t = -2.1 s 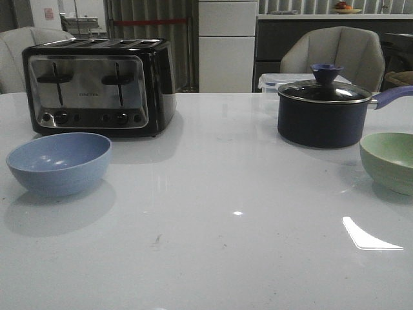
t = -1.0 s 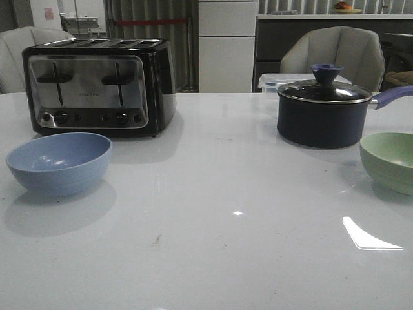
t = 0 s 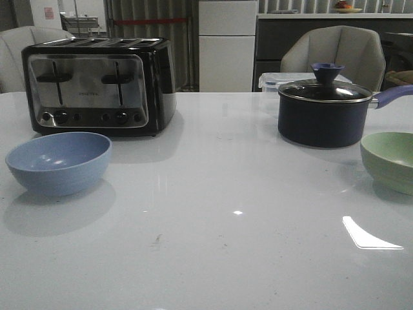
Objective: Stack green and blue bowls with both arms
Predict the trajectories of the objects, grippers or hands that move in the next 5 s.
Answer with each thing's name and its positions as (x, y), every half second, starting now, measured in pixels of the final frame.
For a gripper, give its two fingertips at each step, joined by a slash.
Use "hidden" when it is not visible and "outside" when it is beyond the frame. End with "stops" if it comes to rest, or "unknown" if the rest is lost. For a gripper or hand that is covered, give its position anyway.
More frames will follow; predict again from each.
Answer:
green bowl: (407, 163) (407, 163) (407, 163) (407, 163) (407, 163) (407, 163) (389, 143) (311, 131) (207, 180) (198, 192) (189, 204)
robot's right gripper: outside outside outside outside outside outside outside (336, 120)/(349, 120) (227, 200)/(240, 198) (215, 200)/(242, 195) (252, 107)/(283, 103)

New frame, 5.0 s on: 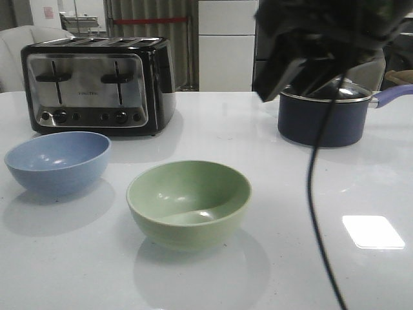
blue bowl: (59, 163) (59, 163) (59, 163) (59, 163) (59, 163) (59, 163) (66, 141) (91, 98) (163, 104) (179, 155) (182, 176)
robot's left gripper: outside outside outside outside/(17, 124) (9, 171)/(51, 176) (29, 175)/(47, 176) (35, 166)/(43, 167) (62, 87)/(71, 87) (142, 105)/(150, 105) (155, 159)/(163, 159) (156, 181)/(165, 181)
robot's right gripper: (264, 99)/(296, 95) outside outside outside outside outside outside outside outside stops

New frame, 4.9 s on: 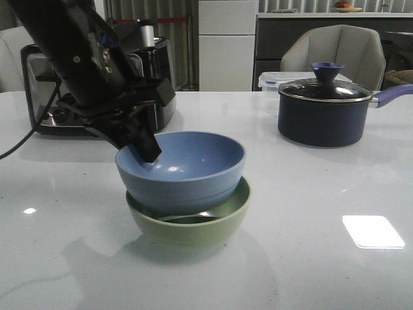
blue bowl: (181, 173) (183, 186) stops
robot's left gripper: (156, 175)/(164, 176) (150, 179)/(182, 180) (111, 46)/(146, 40) outside outside outside outside outside outside outside outside

